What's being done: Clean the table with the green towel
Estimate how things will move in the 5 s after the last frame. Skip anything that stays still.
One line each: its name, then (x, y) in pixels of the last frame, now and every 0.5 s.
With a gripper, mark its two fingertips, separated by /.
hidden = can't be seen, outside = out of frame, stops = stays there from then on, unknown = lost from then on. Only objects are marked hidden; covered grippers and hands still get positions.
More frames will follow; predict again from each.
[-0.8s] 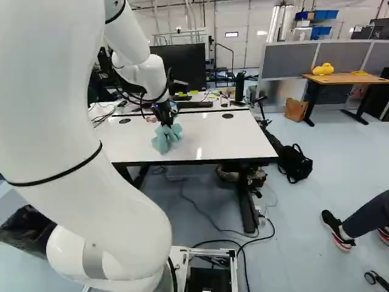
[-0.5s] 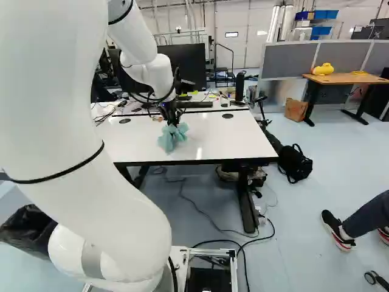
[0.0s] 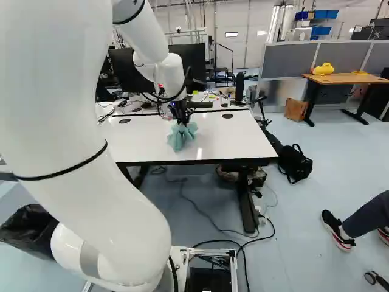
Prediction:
green towel: (182, 136) (190, 136) (193, 138) stops
robot's right gripper: (186, 128)/(188, 129) (194, 128)/(196, 129) (187, 124)/(203, 130) (180, 118)/(202, 127) (170, 119)/(193, 126) (161, 119)/(184, 126) (151, 120)/(175, 125) (142, 120)/(166, 125) (143, 121)/(167, 125) (147, 122)/(171, 126) (153, 125)/(177, 128)

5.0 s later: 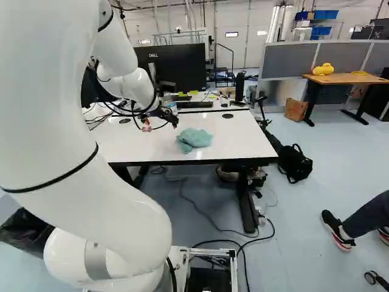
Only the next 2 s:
robot's right gripper: (153, 125)/(177, 128) (160, 128)/(184, 130) (165, 132)/(190, 133) (167, 135)/(192, 136) (166, 138)/(193, 138)

